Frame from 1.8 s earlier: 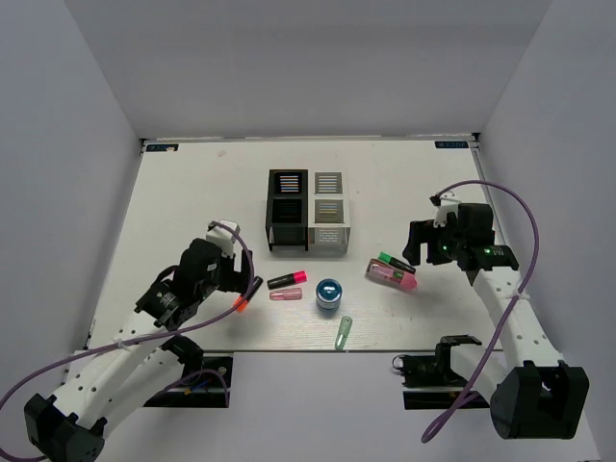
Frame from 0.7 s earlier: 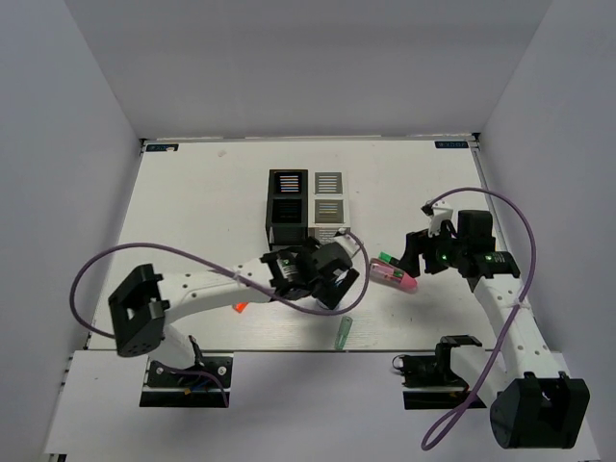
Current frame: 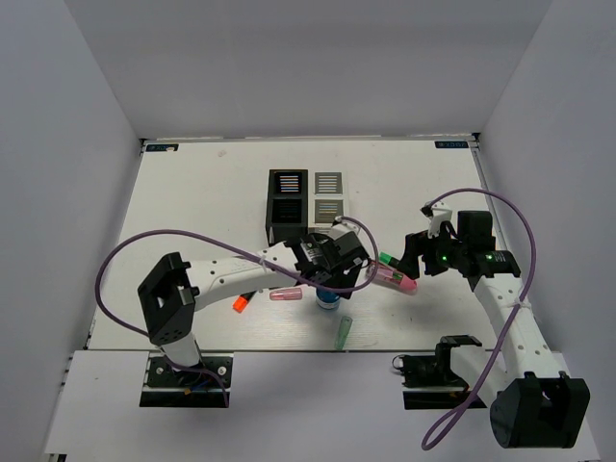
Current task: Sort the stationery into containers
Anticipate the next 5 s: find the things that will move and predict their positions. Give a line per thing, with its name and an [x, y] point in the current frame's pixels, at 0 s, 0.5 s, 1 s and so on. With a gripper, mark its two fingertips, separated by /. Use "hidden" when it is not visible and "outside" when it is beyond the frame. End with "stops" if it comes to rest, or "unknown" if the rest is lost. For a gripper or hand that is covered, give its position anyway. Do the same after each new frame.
blue round jar: [328, 295] [328, 295] [333, 294] [337, 294] [298, 173] [291, 176] [285, 180] [286, 182] [288, 186] stops
robot's left gripper: [311, 276]/[342, 288] [314, 291]/[344, 303] [318, 294]/[341, 303] [337, 249]/[363, 260] [280, 172]/[306, 172] [273, 179]/[297, 178] [272, 178]/[296, 176] [273, 186]/[296, 185] [272, 177]/[301, 176] [254, 228]/[284, 233] [217, 276]/[248, 280]
robot's right gripper: [398, 266]/[421, 258] [398, 266]/[421, 258] [398, 266]/[421, 258] [399, 267]/[415, 261] [398, 268]/[416, 261] [397, 268]/[416, 261] [397, 268]/[416, 260] [397, 268]/[416, 260] [396, 269]/[417, 260] [391, 283]/[403, 260] [376, 276]/[382, 251]

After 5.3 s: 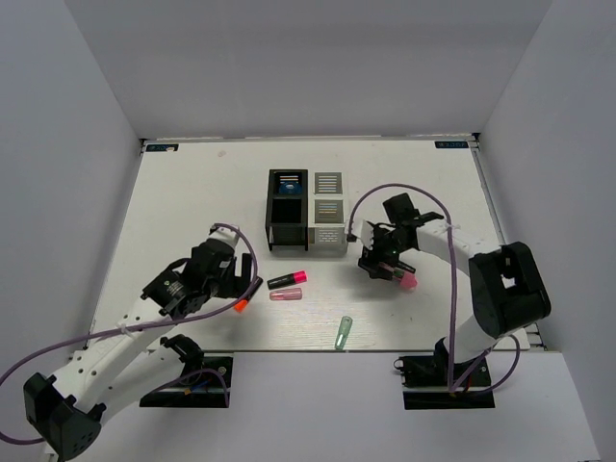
clear tube with pink cap: [392, 274] [395, 273] [382, 264] [345, 187] [327, 172] [327, 177] [327, 182] [329, 184] stops
orange-capped black highlighter: [247, 294] [247, 294] [247, 294] [247, 294] [247, 294] [247, 294] [247, 294] [248, 294] [248, 294] [248, 294] [263, 264]
robot's left gripper: [216, 278]/[247, 283] [216, 278]/[247, 282] [215, 279]/[247, 283] [216, 279]/[247, 283] [216, 279]/[247, 284] [216, 280]/[247, 285] [234, 281]/[257, 287] [250, 277]/[265, 282] [244, 280]/[261, 285] [251, 279]/[259, 282] [248, 279]/[256, 281]
robot's right gripper: [371, 276]/[375, 251] [375, 278]/[377, 262] [368, 266]/[370, 250] [333, 175]/[341, 161] [318, 160]/[329, 149] [321, 177]/[331, 167] [321, 190]/[334, 175] [344, 228]/[355, 213] [353, 254]/[364, 239] [359, 251]/[371, 237] [363, 249]/[376, 234]

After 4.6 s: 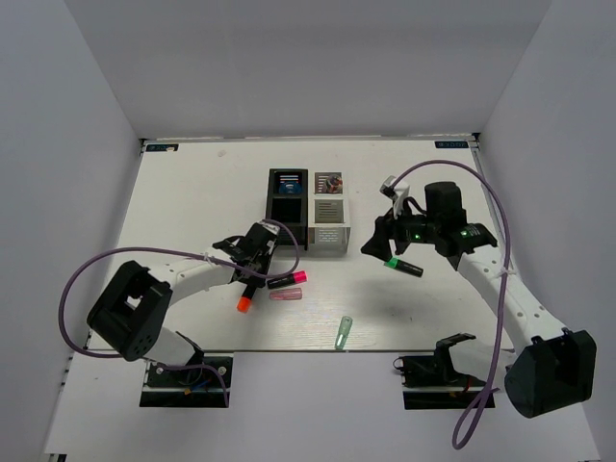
orange-capped black highlighter: [248, 294] [269, 252] [286, 215] [290, 208] [292, 203] hidden hidden [284, 223] stops
green-capped black highlighter: [403, 267] [403, 267] [403, 267] [403, 267] [403, 267] [403, 267] [402, 268] [394, 269] [353, 234] [303, 192] [280, 186]
robot's left gripper: [252, 279]/[259, 281] [258, 252]/[266, 254] [298, 191]/[306, 194] [303, 174]/[311, 177] [285, 185]/[301, 191] [289, 188]/[295, 191] [250, 242]/[272, 253] [235, 275]/[256, 284] [236, 282]/[256, 290] [236, 285]/[256, 293] [236, 287]/[256, 295]
robot's right gripper: [361, 248]/[373, 235] [368, 243]/[368, 243] [363, 254]/[371, 243] [364, 254]/[372, 243] [369, 259]/[382, 241] [392, 273]/[404, 256] [393, 276]/[404, 258] [393, 276]/[396, 269] [346, 217]/[347, 210] [280, 185]/[282, 179] [273, 186]/[276, 181]

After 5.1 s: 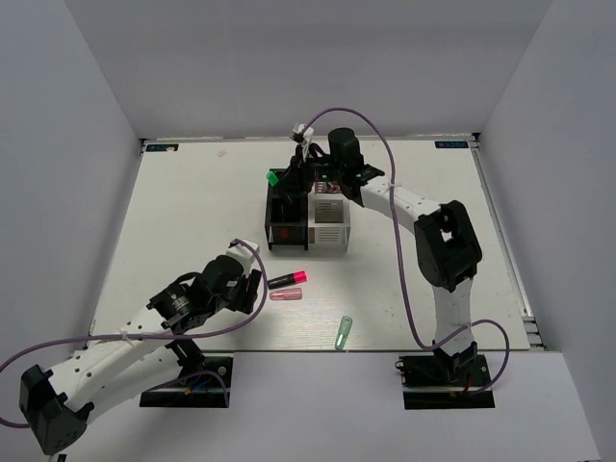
green-capped black highlighter: [280, 188] [286, 208] [282, 213] [279, 216] [279, 216] [279, 216] hidden [279, 216] stops
pink-capped black highlighter: [287, 280] [287, 280] hidden hidden [287, 280] [288, 283] [297, 270] [299, 219] [293, 189] [289, 195] [292, 209]
robot's left gripper: [236, 287]/[256, 295] [254, 282]/[264, 287] [284, 271]/[296, 283] [296, 265]/[305, 279] [290, 265]/[301, 280] [297, 275]/[302, 282] [295, 283]/[301, 289] [308, 197]/[316, 203] [289, 172]/[298, 173] [288, 187]/[296, 188] [290, 189]/[290, 190]
robot's right gripper: [273, 186]/[276, 181] [275, 198]/[279, 189] [333, 217]/[340, 207] [364, 258]/[372, 247] [369, 255]/[377, 245] [372, 253]/[380, 243] [373, 252]/[381, 242] [371, 261]/[378, 251] [371, 266]/[375, 259] [370, 274]/[378, 257] [371, 279]/[371, 279]

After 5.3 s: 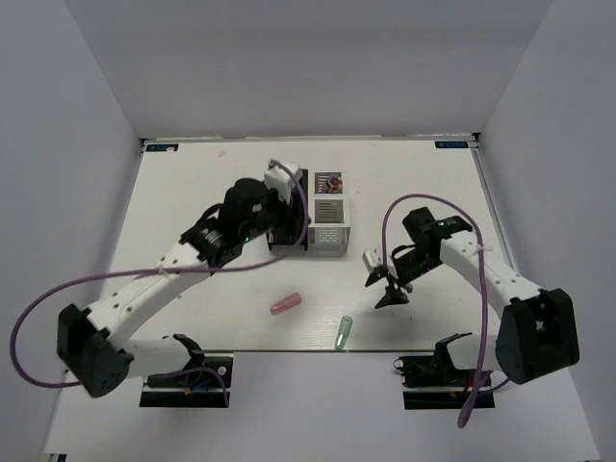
small translucent green cutter: [344, 333] [344, 333] [344, 333] hidden hidden hidden hidden hidden [330, 218] stops
robot's left gripper: [293, 211]/[310, 219] [239, 294]/[260, 306] [235, 293]/[256, 305] [234, 292]/[255, 303] [234, 292]/[255, 303] [234, 292]/[254, 303] [234, 292]/[254, 303] [249, 296]/[251, 297] [287, 286]/[303, 299] [291, 290]/[305, 302] [291, 292]/[296, 297]
robot's right gripper: [374, 306]/[365, 287] [361, 325]/[345, 314] [351, 326]/[337, 319] [351, 326]/[343, 322] [345, 268]/[341, 261] [349, 203]/[346, 196] [343, 203]/[338, 196] [336, 198]/[336, 198] [376, 269]/[376, 269] stops

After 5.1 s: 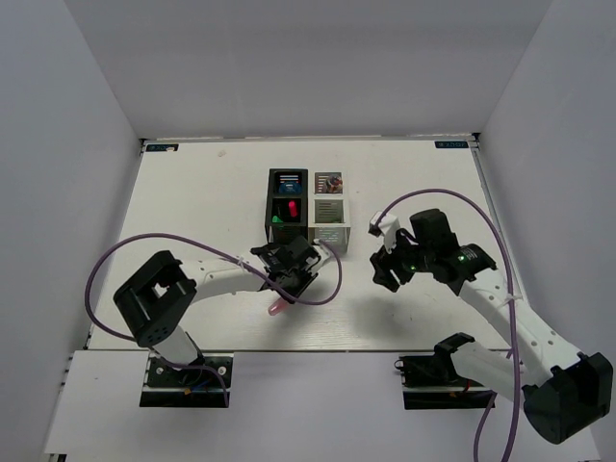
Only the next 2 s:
small translucent pink cutter: [282, 303] [325, 239] [333, 209] [331, 209] [333, 217]
robot's left gripper: [290, 292]/[296, 297] [340, 219]/[347, 224] [349, 186]/[355, 189] [334, 193]/[340, 196] [329, 190]/[344, 198]

